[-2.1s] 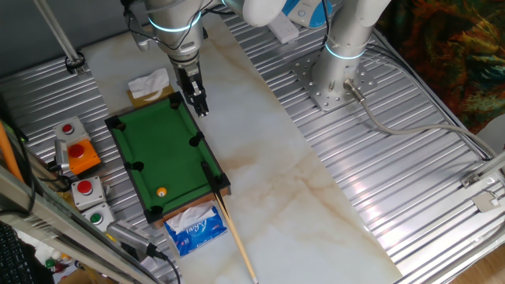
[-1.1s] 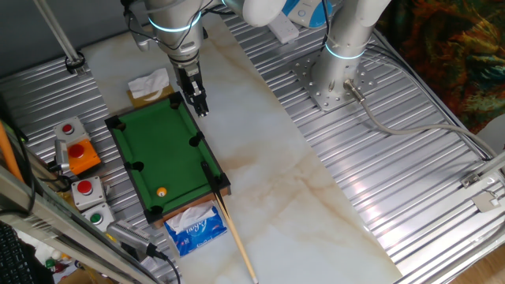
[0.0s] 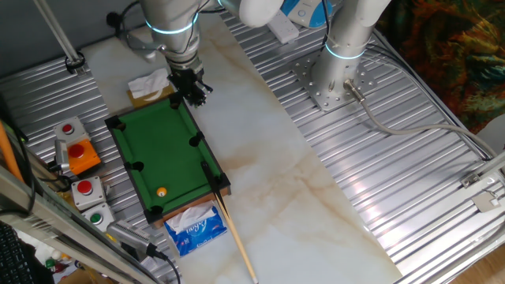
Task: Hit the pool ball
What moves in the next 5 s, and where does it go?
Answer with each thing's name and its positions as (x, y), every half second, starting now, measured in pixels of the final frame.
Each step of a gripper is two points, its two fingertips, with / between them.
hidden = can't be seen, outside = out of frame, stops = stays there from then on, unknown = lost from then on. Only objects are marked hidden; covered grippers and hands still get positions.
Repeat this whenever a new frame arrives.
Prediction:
gripper: (199, 108)/(190, 102) (195, 105)/(194, 105) (195, 104)/(195, 104) (195, 104)/(195, 104) (195, 104)/(195, 104) (189, 111)/(189, 111) (184, 120)/(184, 120) (179, 136)/(179, 136) (177, 140)/(177, 140) stops

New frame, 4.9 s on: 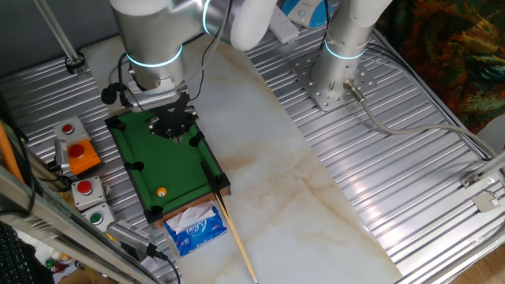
gripper: (177, 140)/(177, 140) (177, 141)/(177, 141) (176, 140)/(176, 140) (176, 140)/(176, 140) (177, 141)/(177, 141) (181, 151)/(181, 151) (196, 154)/(196, 154) (203, 164)/(199, 166) (214, 163)/(197, 173) stops

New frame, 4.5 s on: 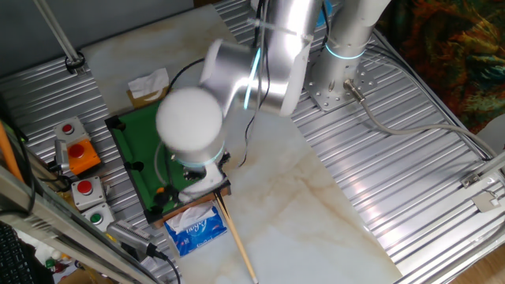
wooden pool cue with black handle: (230, 222) (230, 222) (230, 222) (230, 222) (232, 221) (234, 220) (234, 210) (216, 183) (195, 173) (188, 171) (185, 172)
gripper: (217, 165)/(198, 175) (218, 164)/(198, 173) (217, 167)/(198, 176) (218, 168)/(199, 177) (218, 168)/(202, 175) (213, 170)/(208, 172) (211, 158)/(205, 160) (191, 132)/(186, 135) (170, 121)/(164, 123) stops

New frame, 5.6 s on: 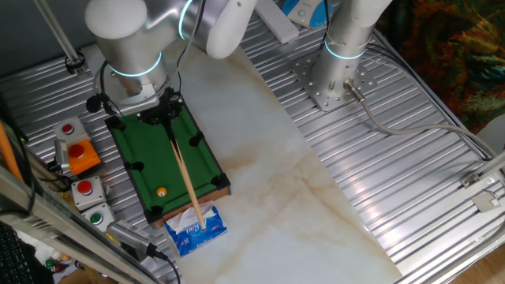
wooden pool cue with black handle: (184, 171) (184, 171) (184, 168) (185, 168) (184, 168) (183, 169) (181, 170) (181, 166) (181, 162) (169, 144) (157, 129)
gripper: (169, 122)/(163, 124) (169, 122)/(164, 124) (169, 122)/(164, 124) (170, 122)/(164, 124) (170, 122)/(164, 124) (169, 123)/(164, 125) (170, 122)/(164, 124) (169, 123)/(164, 124) (170, 119)/(165, 121) (157, 101)/(151, 103) (146, 88)/(140, 90)

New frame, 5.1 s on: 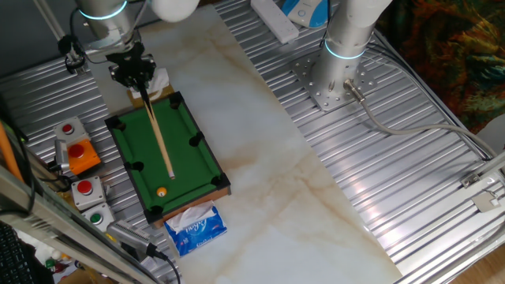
wooden pool cue with black handle: (155, 126) (146, 124) (145, 122) (151, 119) (151, 121) (152, 122) (152, 123) (154, 131) (157, 148) (157, 147) (155, 136)
gripper: (144, 87)/(139, 89) (142, 82)/(137, 83) (142, 79)/(136, 80) (151, 77)/(146, 78) (150, 79)/(145, 80) (150, 79)/(144, 80) (150, 79)/(145, 80) (153, 88)/(147, 89) (160, 101)/(154, 102) (159, 101)/(154, 102) (155, 92)/(150, 93)

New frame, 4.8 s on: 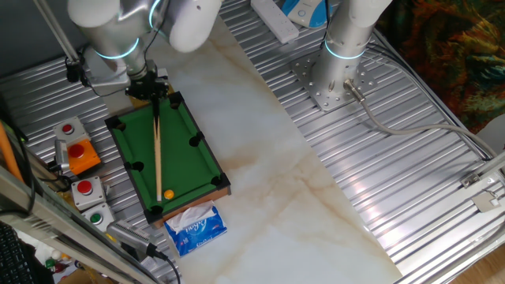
wooden pool cue with black handle: (157, 146) (152, 121) (151, 106) (150, 95) (158, 96) (163, 112) (168, 123) (172, 134) (174, 141) stops
gripper: (158, 99)/(153, 100) (150, 76)/(144, 77) (146, 54)/(141, 56) (146, 55)/(140, 56) (147, 63)/(142, 64) (152, 80)/(146, 82) (158, 96)/(153, 98) (160, 102)/(155, 104) stops

